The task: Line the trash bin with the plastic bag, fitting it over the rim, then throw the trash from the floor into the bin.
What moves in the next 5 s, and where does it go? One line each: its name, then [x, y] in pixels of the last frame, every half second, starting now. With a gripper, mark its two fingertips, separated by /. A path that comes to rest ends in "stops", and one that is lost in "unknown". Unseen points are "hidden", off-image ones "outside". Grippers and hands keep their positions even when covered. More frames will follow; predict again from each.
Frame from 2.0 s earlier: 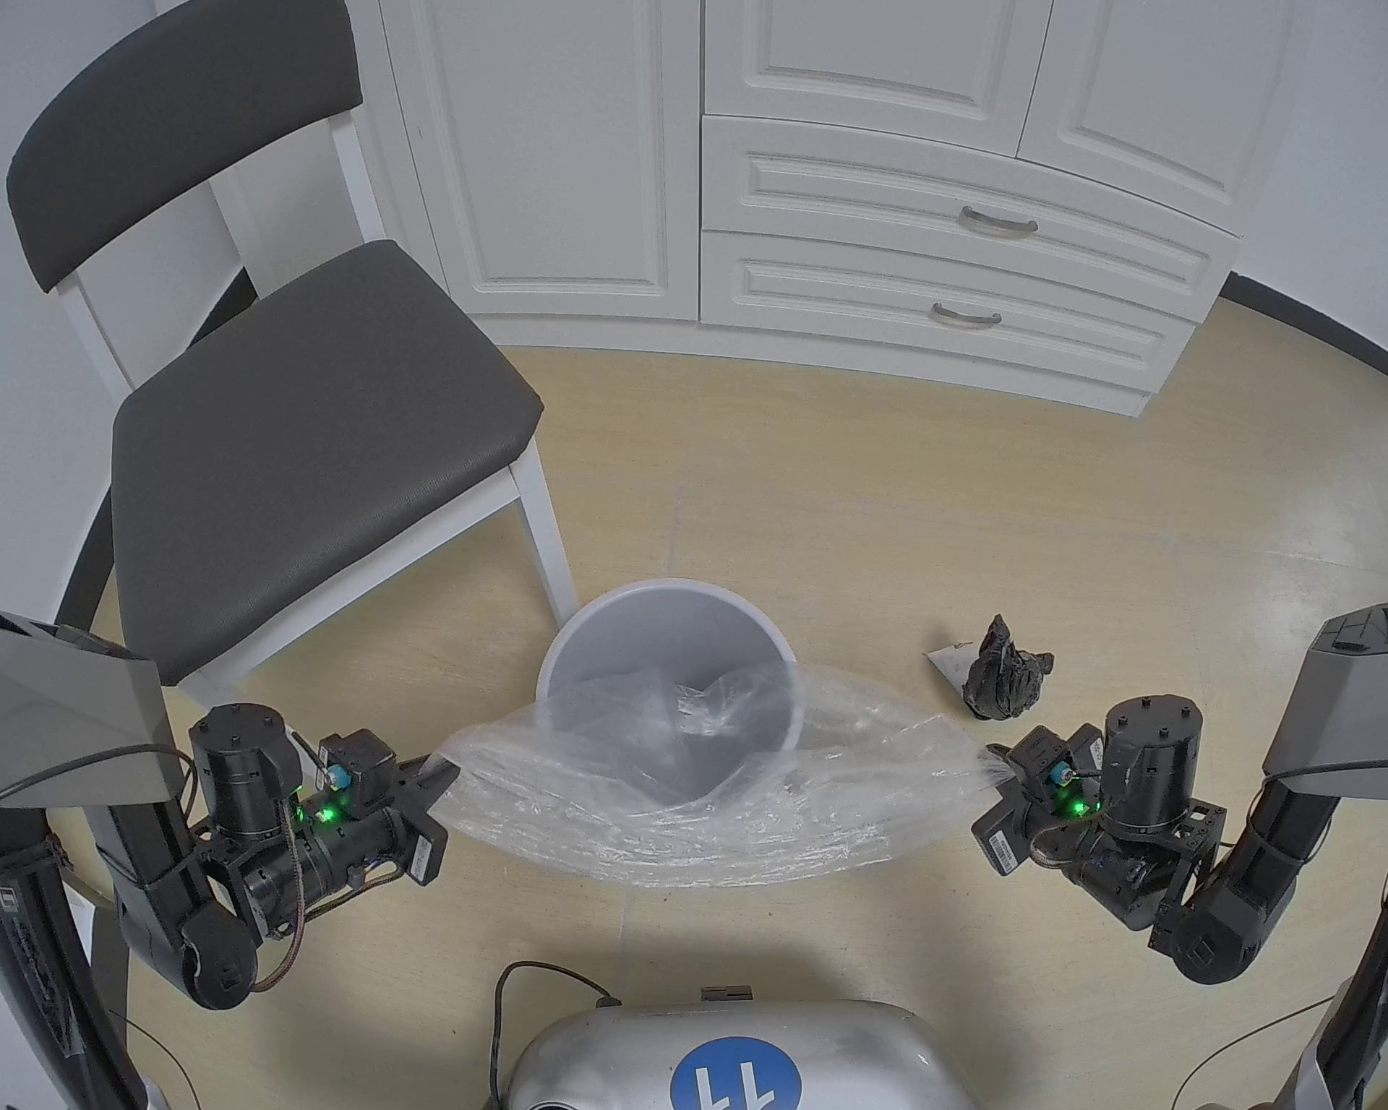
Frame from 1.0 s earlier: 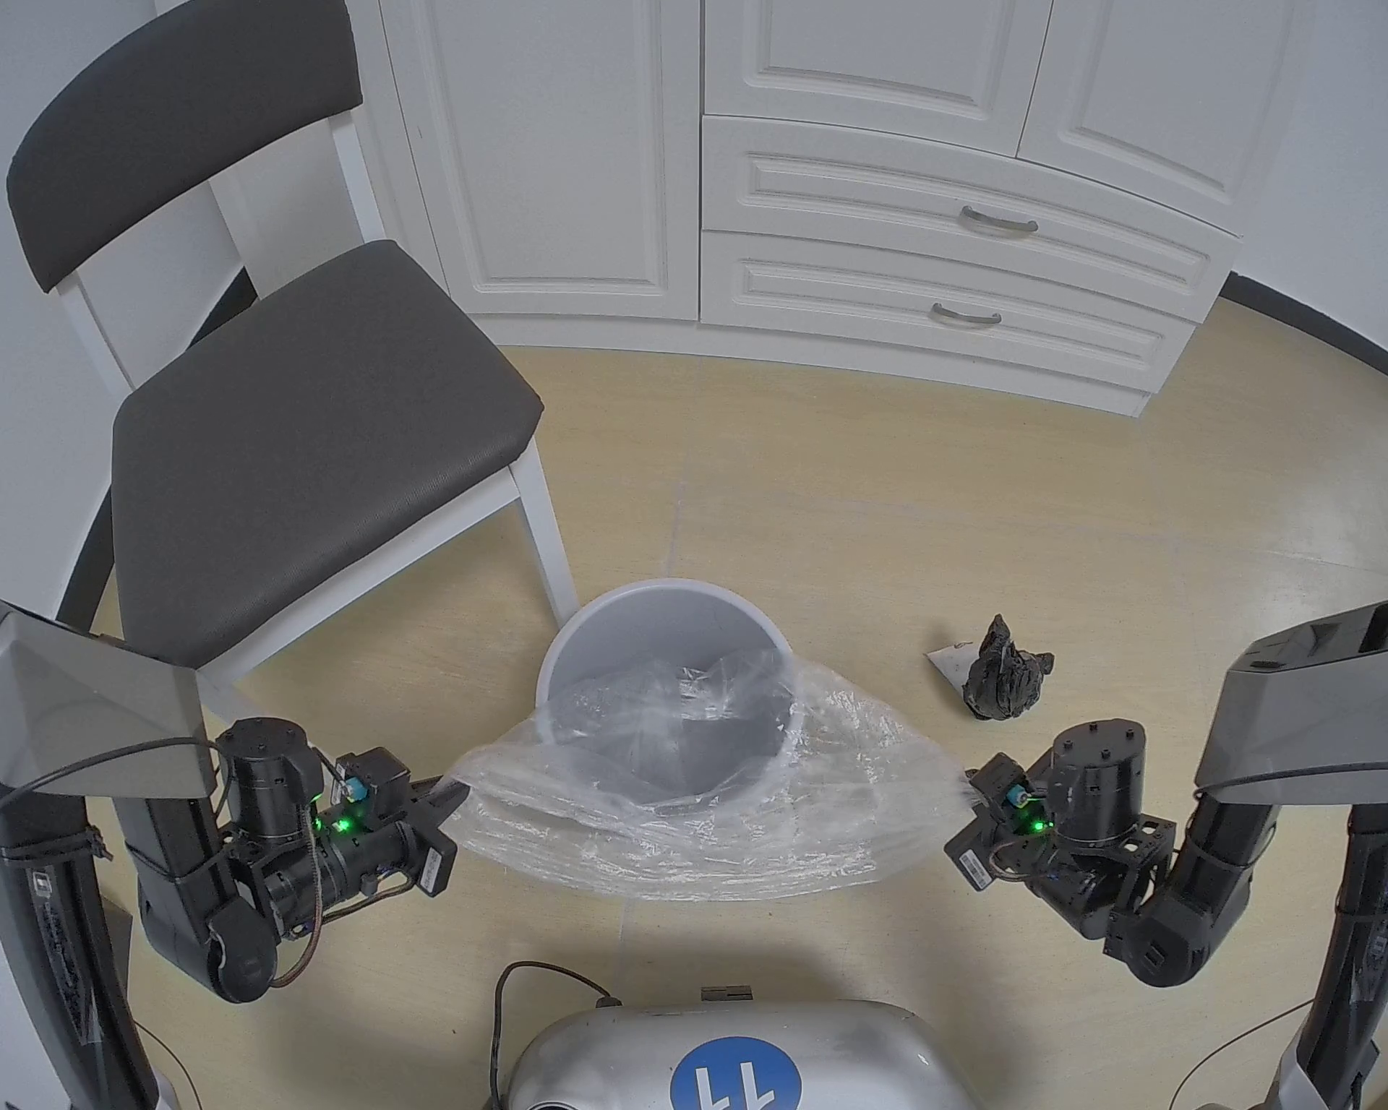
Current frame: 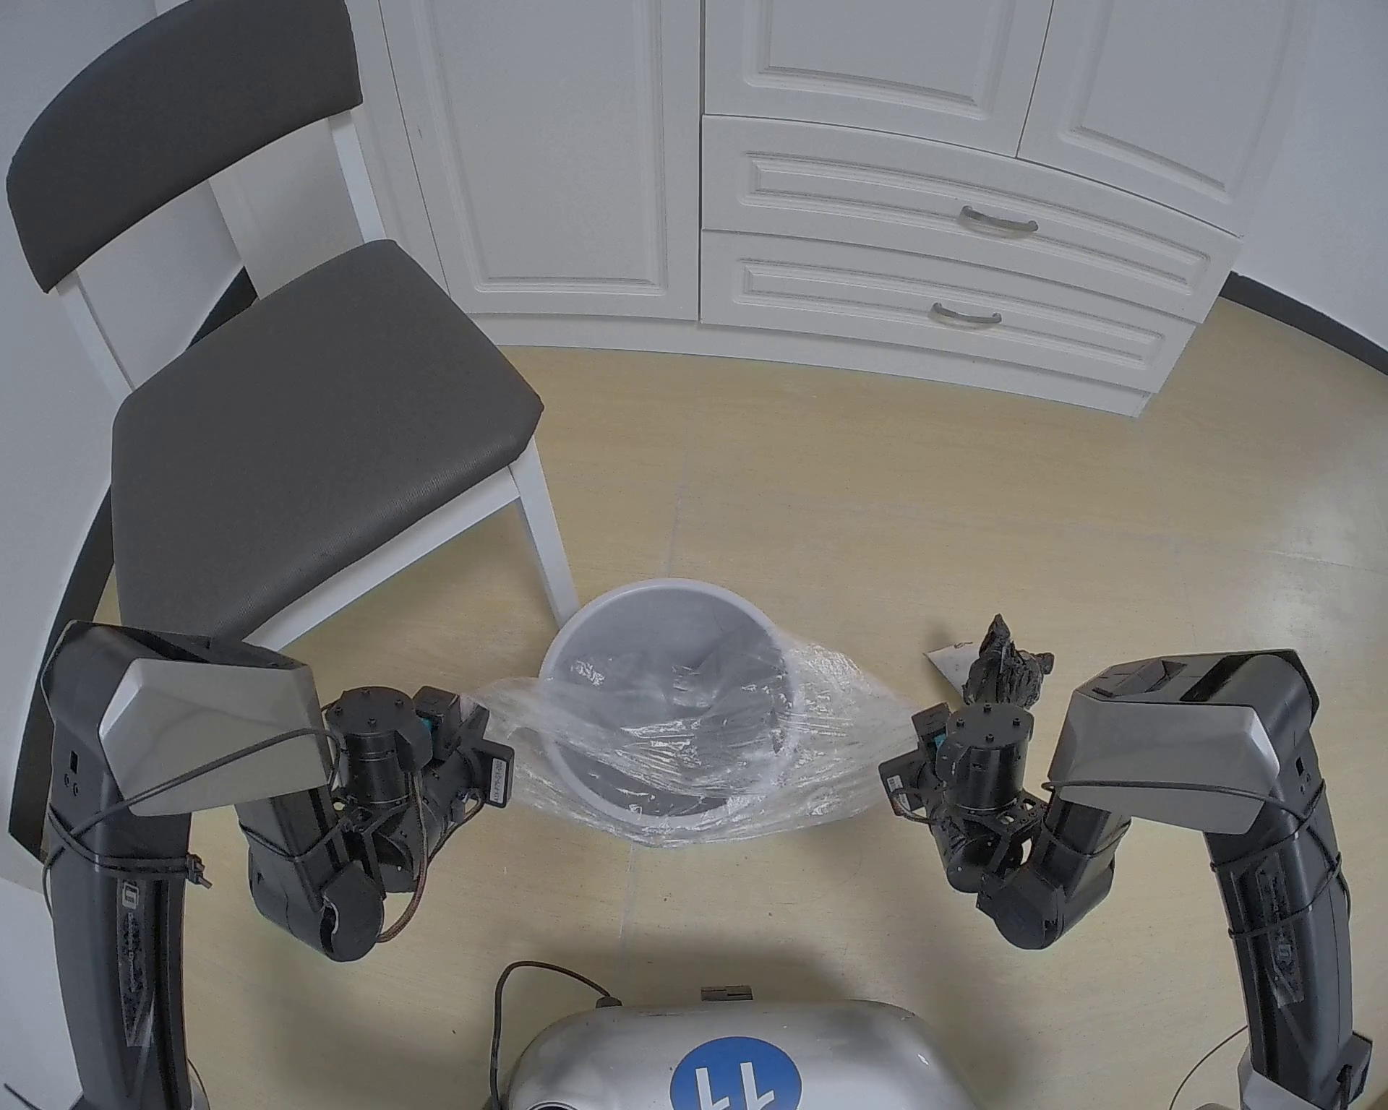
robot's left gripper: [475, 708]/[481, 710] [451, 706]/[456, 708] [450, 709]/[455, 711] [449, 708]/[455, 710] [448, 708]/[454, 710] [415, 715]/[510, 757] [414, 720]/[513, 773] [409, 707]/[510, 761] stops
robot's right gripper: [926, 718]/[931, 716] [933, 745]/[938, 742] [885, 797]/[972, 728] [967, 753]/[1027, 691] [931, 704]/[1024, 664] [762, 807]/[886, 741] [723, 881]/[829, 805] [680, 861]/[787, 802] [739, 819]/[745, 817] [728, 836]/[779, 808] [704, 830]/[797, 785]

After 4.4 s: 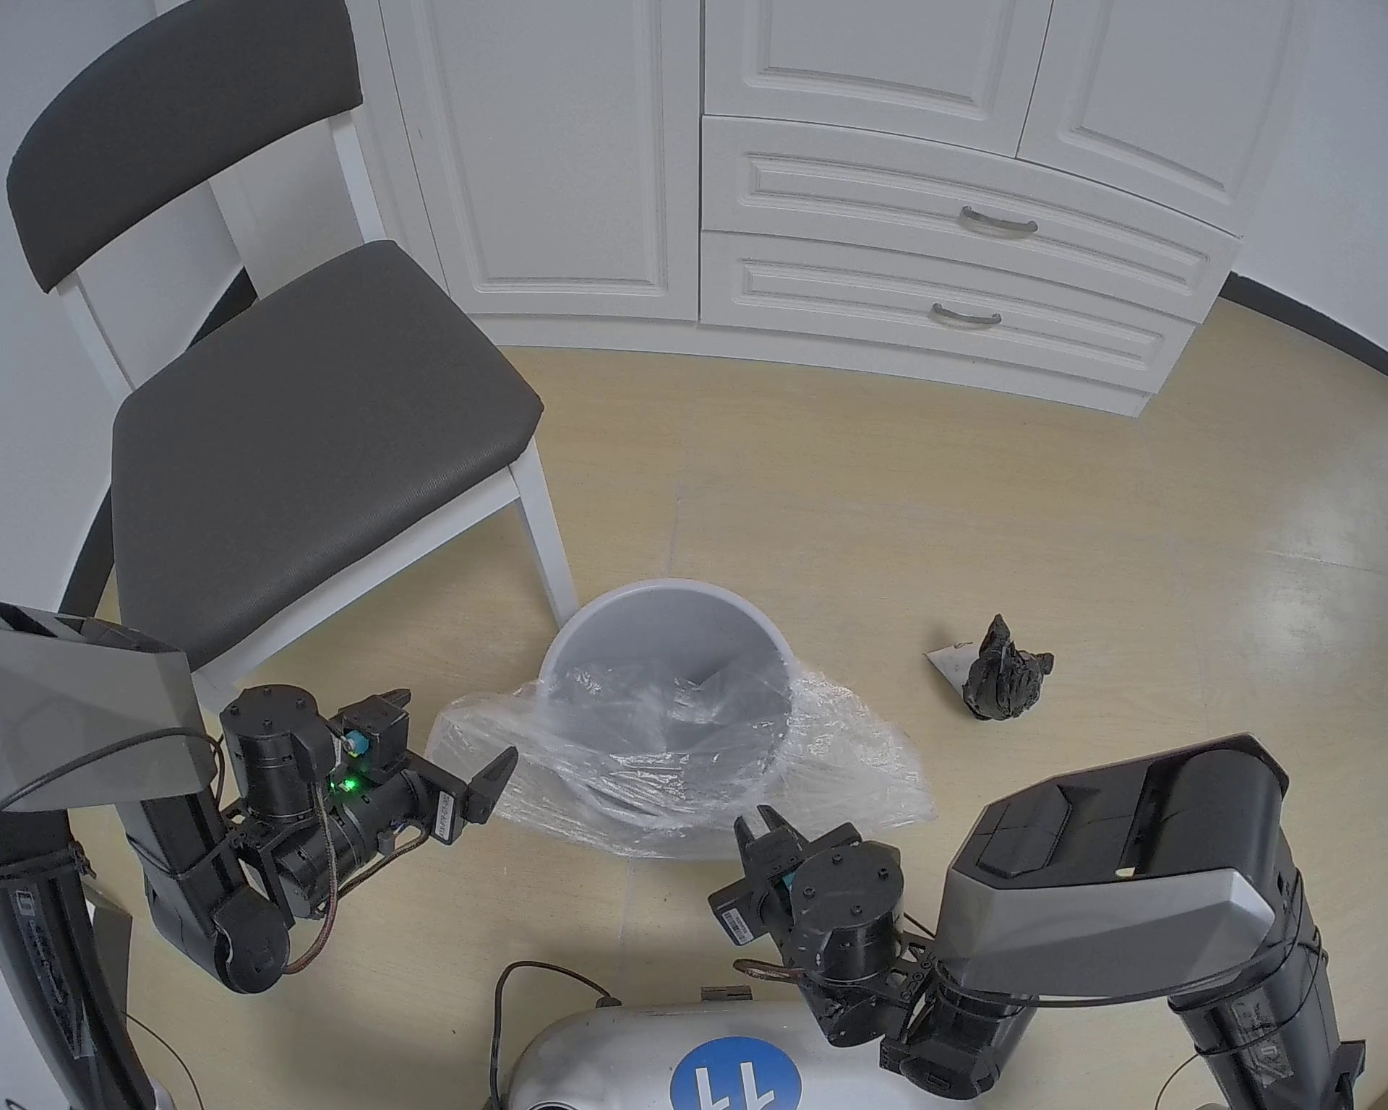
clear plastic bag: [683, 761] [682, 758] [682, 755] [680, 747] [673, 721] [667, 695] stops
robot's left gripper: [405, 699]/[507, 753] [404, 698]/[506, 752] [404, 697]/[507, 750] [399, 685]/[502, 738] [393, 667]/[498, 720] [401, 660]/[509, 717] [429, 677]/[538, 741] [436, 690]/[543, 753] [433, 685]/[540, 740] [430, 658]/[539, 688] [413, 644]/[517, 662]
robot's right gripper: [745, 819]/[762, 810] [698, 836]/[803, 784] [752, 791]/[757, 789] [727, 711]/[732, 709] [689, 580]/[695, 578] [679, 543]/[684, 541] [656, 502]/[709, 493] [625, 571]/[735, 535] [724, 691]/[835, 632] [808, 644]/[919, 609] [811, 656]/[915, 627]

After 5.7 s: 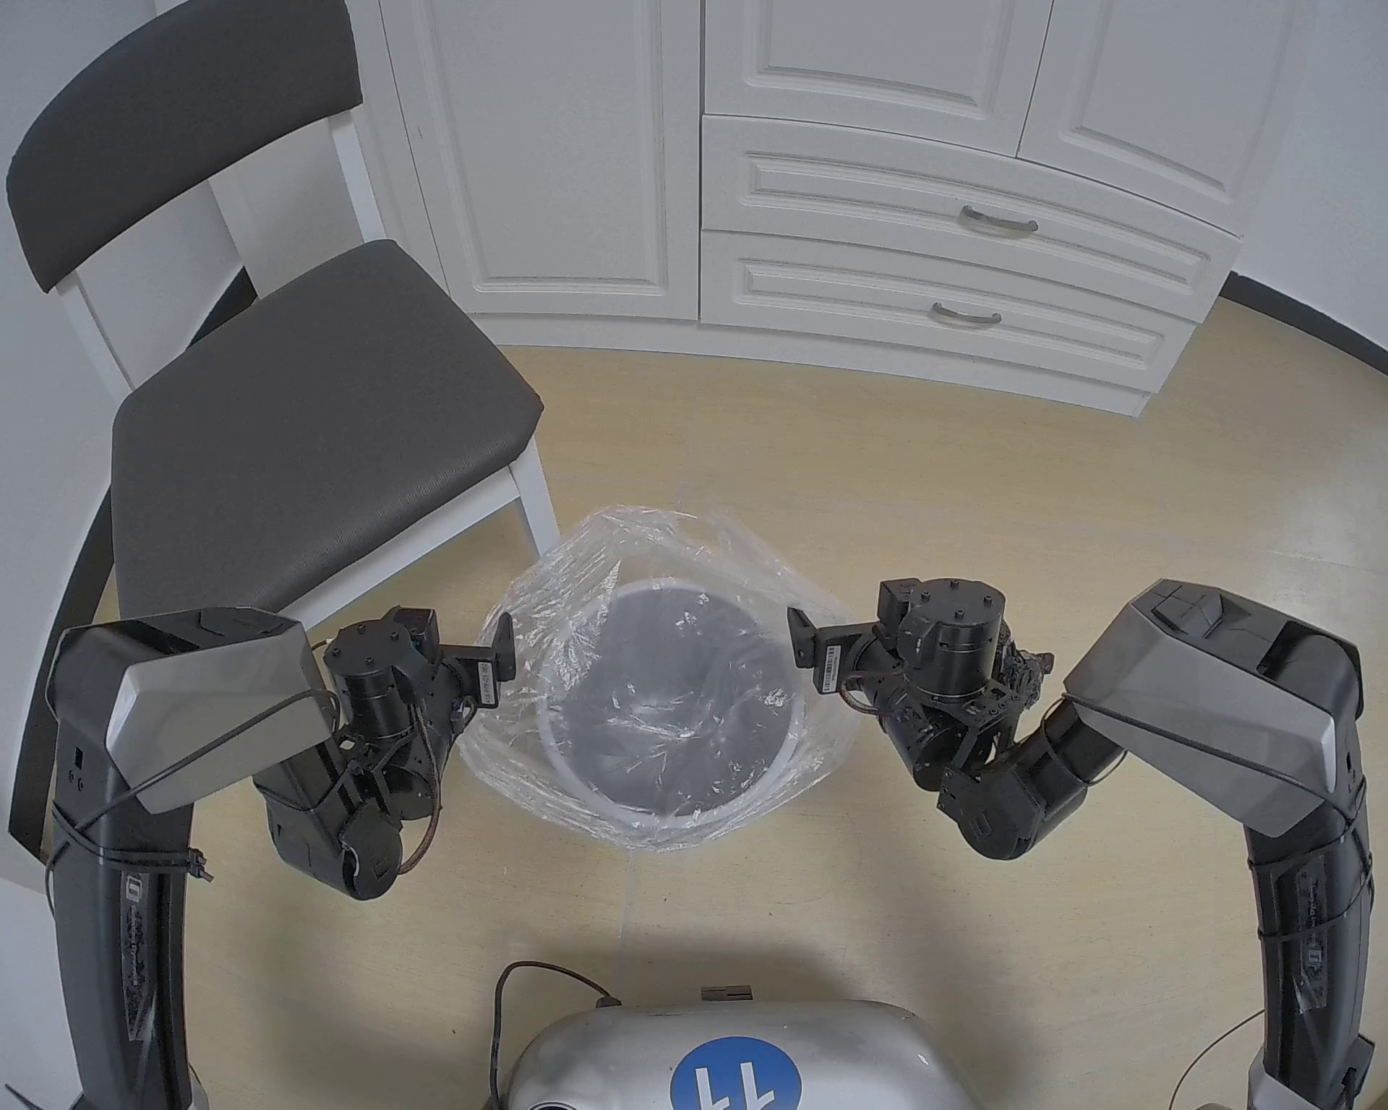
clear plastic bag: [662, 681] [662, 674] [666, 696] [669, 719] stops
robot's left gripper: [398, 616]/[500, 621] [398, 608]/[497, 603] [410, 629]/[505, 624] [409, 691]/[501, 696] [403, 694]/[500, 708] [391, 677]/[495, 706] [410, 715]/[508, 774] [407, 737]/[501, 798] [403, 732]/[498, 791] stops
robot's right gripper: [799, 607]/[901, 596] [808, 578]/[902, 579] [811, 615]/[899, 616] [812, 650]/[899, 647] [831, 626]/[922, 623] [889, 618]/[986, 602] [901, 686]/[995, 645] [859, 732]/[948, 692] [837, 729]/[921, 712] [843, 746]/[927, 731] [875, 716]/[969, 684]

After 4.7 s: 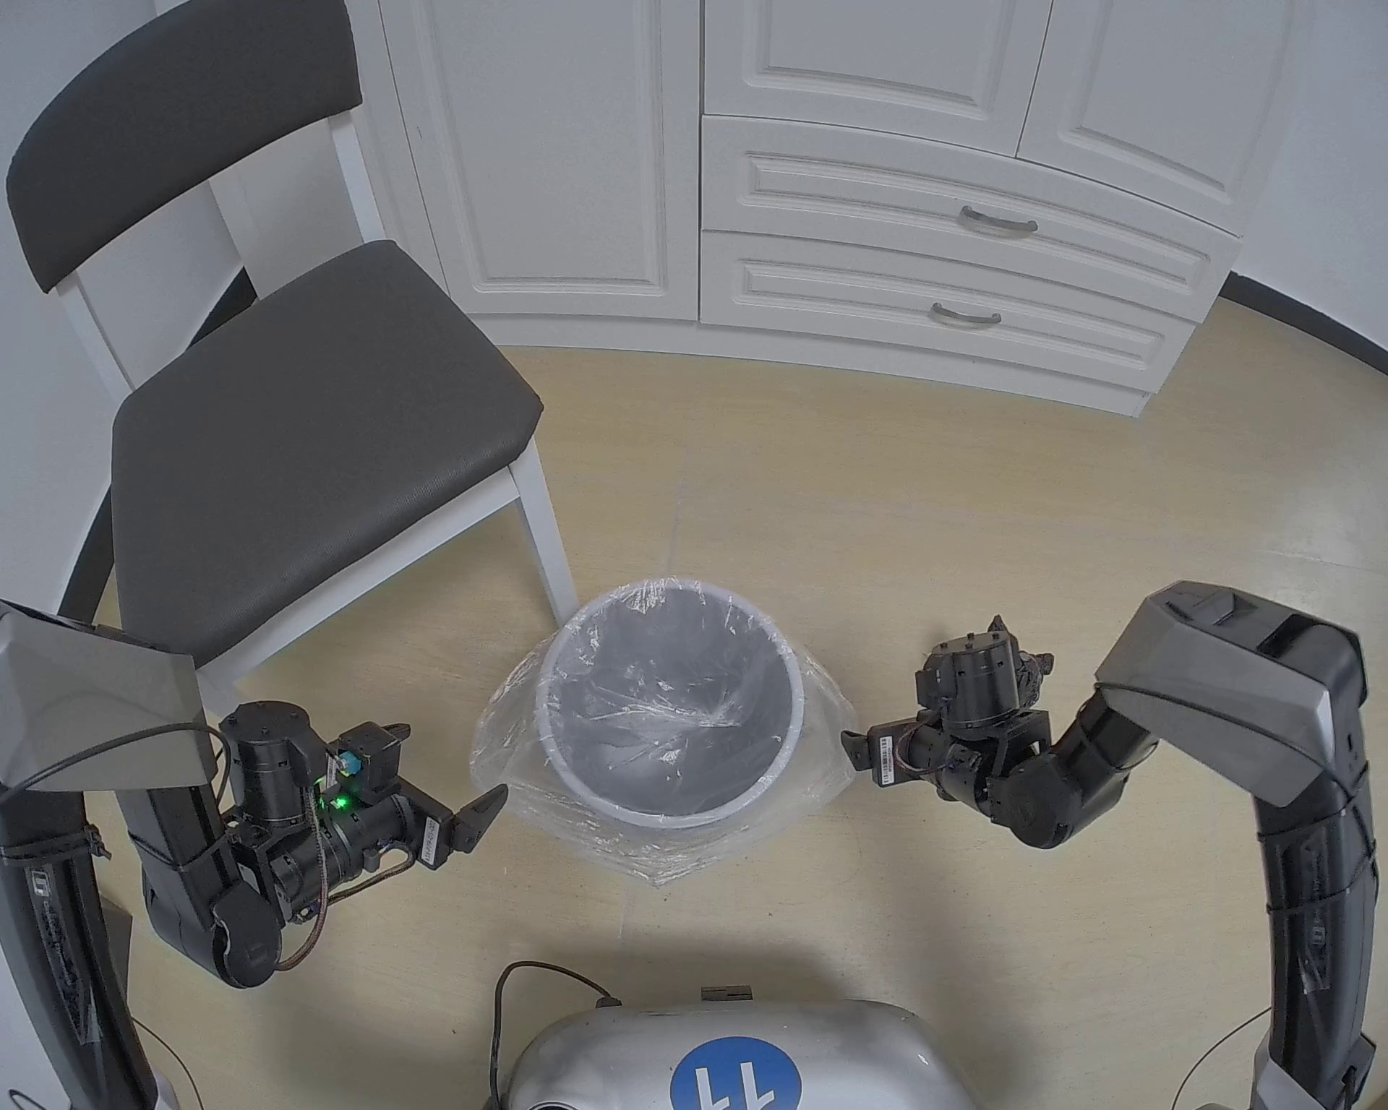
robot's left gripper: [406, 734]/[499, 790] [402, 727]/[492, 772] [429, 713]/[519, 736] [459, 708]/[545, 728] [451, 680]/[537, 695] [433, 734]/[521, 762] [442, 732]/[527, 783] [381, 680]/[467, 723] [399, 650]/[487, 675] [442, 666]/[526, 689] [492, 685]/[574, 715]
robot's right gripper: [850, 736]/[939, 716] [886, 677]/[985, 646] [906, 635]/[1008, 606] [911, 626]/[1014, 598] [908, 630]/[1012, 601] [916, 630]/[1019, 599] [929, 638]/[1032, 603] [936, 635]/[1038, 599] [943, 609]/[1047, 578] [947, 607]/[1051, 573] [945, 618]/[1047, 580]

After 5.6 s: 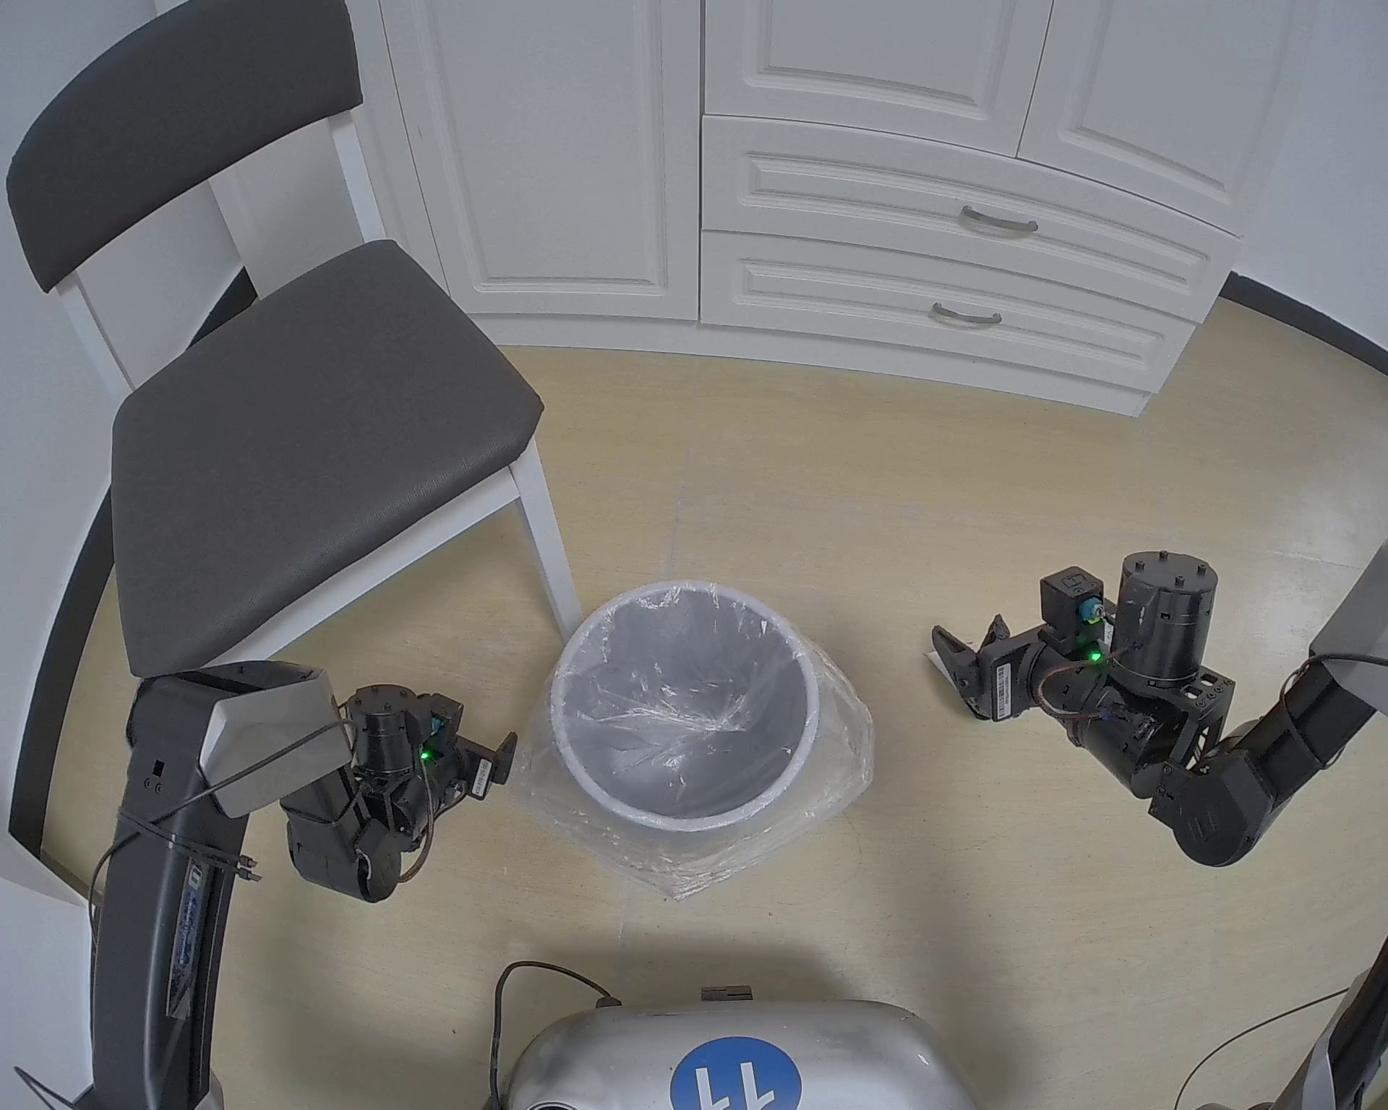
robot's left gripper: [428, 702]/[509, 738] [447, 739]/[518, 800] [503, 744]/[564, 814] [546, 753]/[549, 757] [565, 726]/[568, 729] [572, 724]/[575, 728] [575, 725]/[578, 729] [532, 700]/[582, 770] [492, 688]/[544, 765] [454, 655]/[509, 725] [494, 655]/[547, 723]
robot's right gripper: [942, 631]/[1044, 591] [945, 646]/[1046, 602] [949, 657]/[1049, 609] [953, 662]/[1051, 613] [952, 666]/[1050, 617] [949, 676]/[1045, 625] [949, 679]/[1045, 628] [950, 682]/[1046, 629] [959, 677]/[1056, 624] [971, 658]/[1069, 607] [981, 654]/[1079, 603]

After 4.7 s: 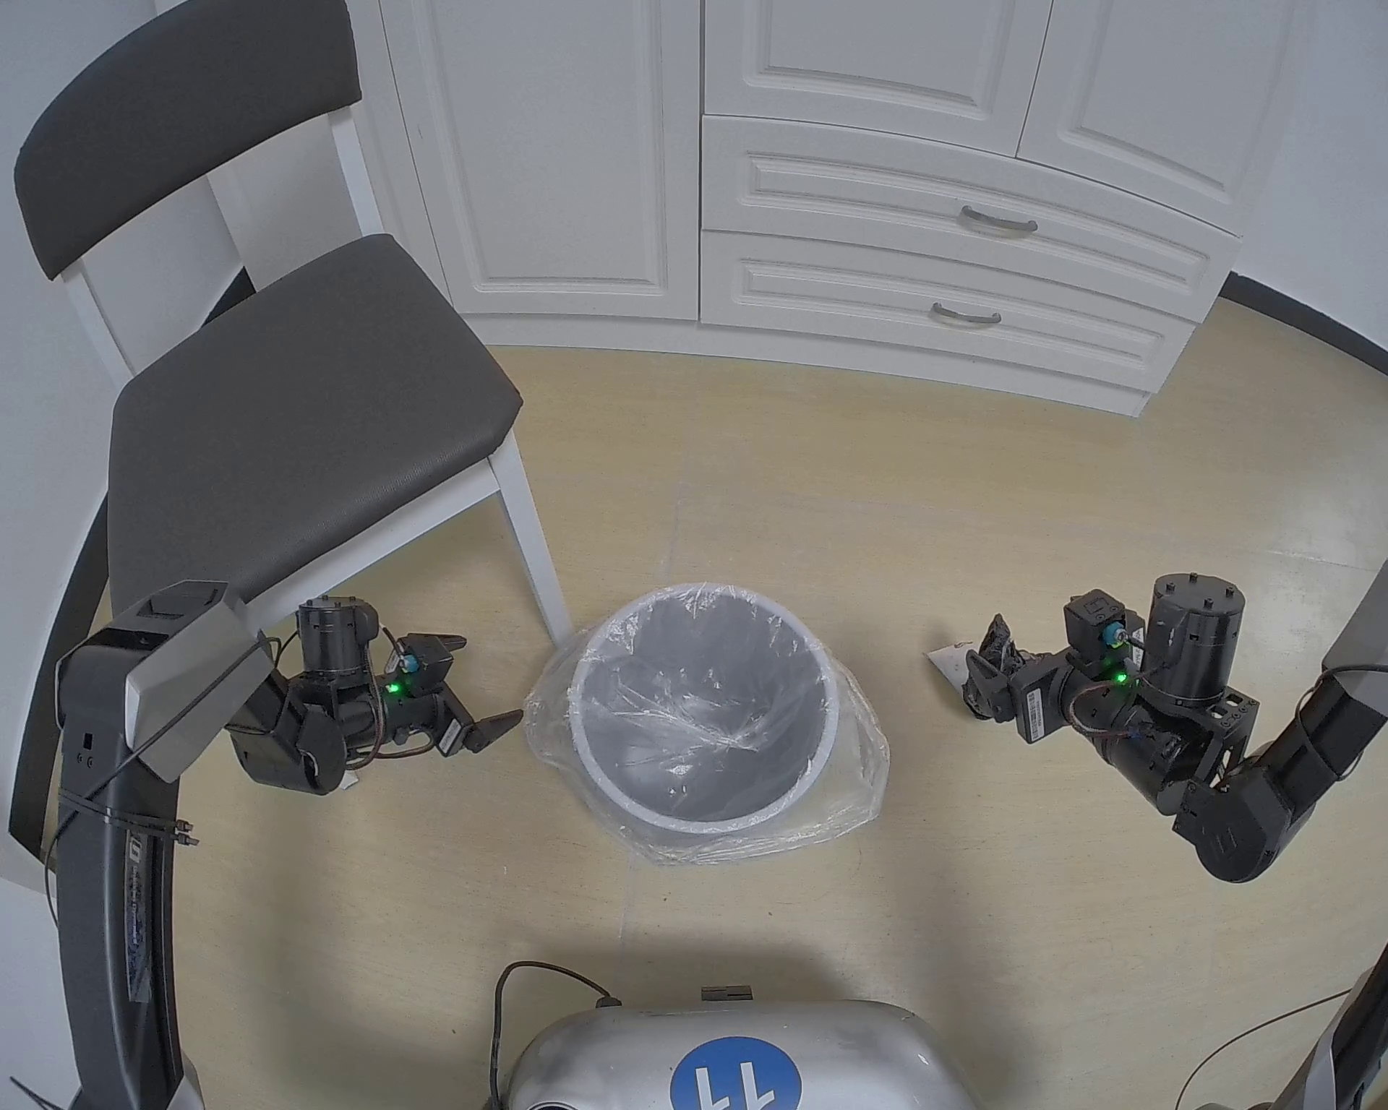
clear plastic bag: [707, 726] [711, 728] [719, 731] [726, 733] [726, 736] [712, 738] [699, 741] [695, 741] [698, 741] [691, 746] [686, 758]
light gray trash bin: [705, 711] [705, 711] [712, 711] [718, 711] [718, 712] [708, 714] [698, 717] [694, 718] [694, 718] [681, 723] [681, 729]
robot's left gripper: [461, 646]/[515, 714] [511, 670]/[564, 738] [546, 674]/[597, 742] [552, 691]/[602, 757] [492, 706]/[555, 778] [472, 749]/[545, 826] [466, 734]/[544, 819] [448, 686]/[533, 778] [440, 665]/[528, 758] stops
robot's right gripper: [976, 655]/[1074, 604] [982, 656]/[1078, 606] [977, 666]/[1073, 614] [970, 677]/[1064, 626] [961, 669]/[1052, 624] [878, 698]/[964, 688] [812, 745]/[896, 750] [808, 801]/[894, 793] [858, 733]/[945, 720] [792, 703]/[875, 717] [821, 779]/[905, 770]

